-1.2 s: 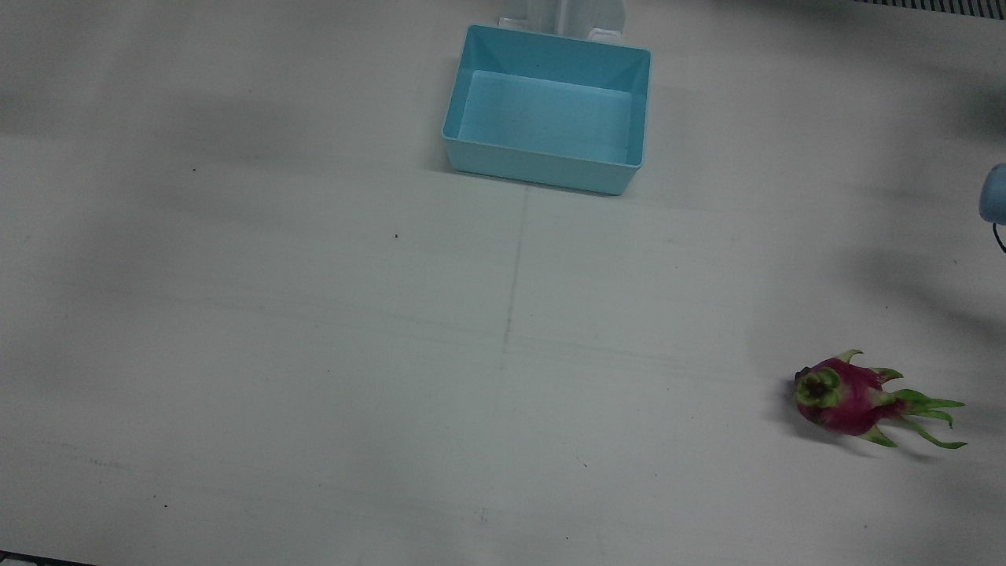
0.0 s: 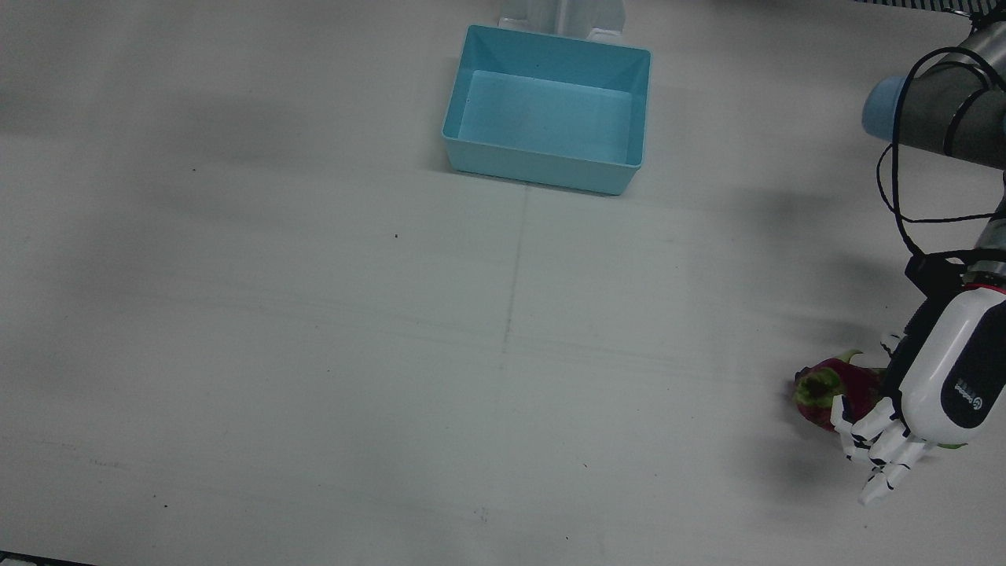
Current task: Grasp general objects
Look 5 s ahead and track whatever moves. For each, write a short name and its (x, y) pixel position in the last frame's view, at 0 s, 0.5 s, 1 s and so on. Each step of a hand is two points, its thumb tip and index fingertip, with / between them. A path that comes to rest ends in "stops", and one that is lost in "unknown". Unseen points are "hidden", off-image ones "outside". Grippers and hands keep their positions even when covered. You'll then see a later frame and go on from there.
pink dragon fruit: (852, 399) (852, 399) (851, 398) (848, 395) (845, 391) (842, 377) (838, 363) (830, 344) (707, 235) (595, 127) (527, 25)
white five-fingered robot hand: (883, 344)/(838, 398) (864, 354)/(838, 409) (848, 360)/(831, 414) (839, 360)/(812, 407) (830, 359)/(794, 400) (828, 345)/(789, 379) (826, 331)/(784, 359) (819, 313)/(775, 334) (701, 203)/(658, 211) (605, 113)/(563, 110) outside

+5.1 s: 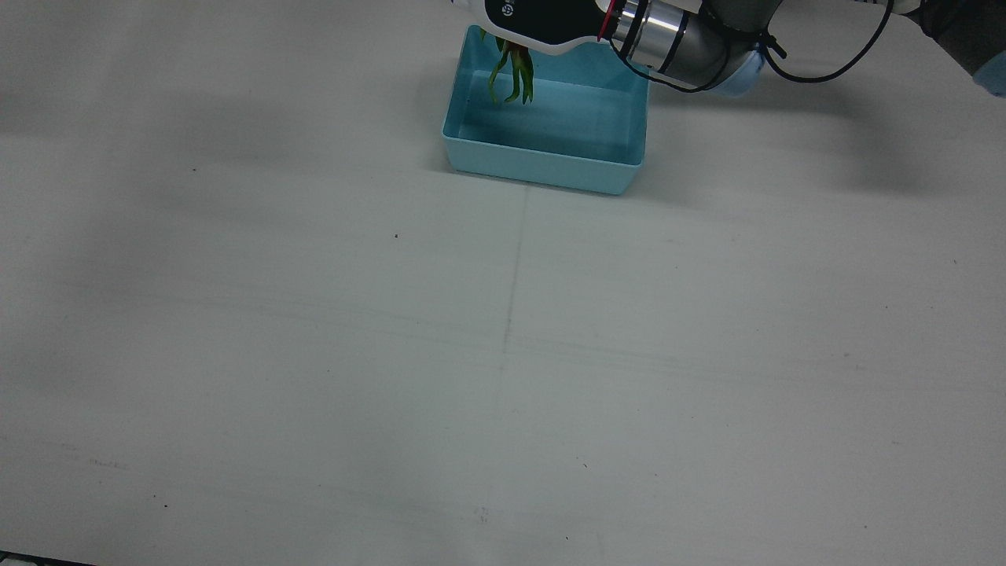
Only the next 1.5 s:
pink dragon fruit: (512, 5) (528, 15) (531, 40) (514, 87)

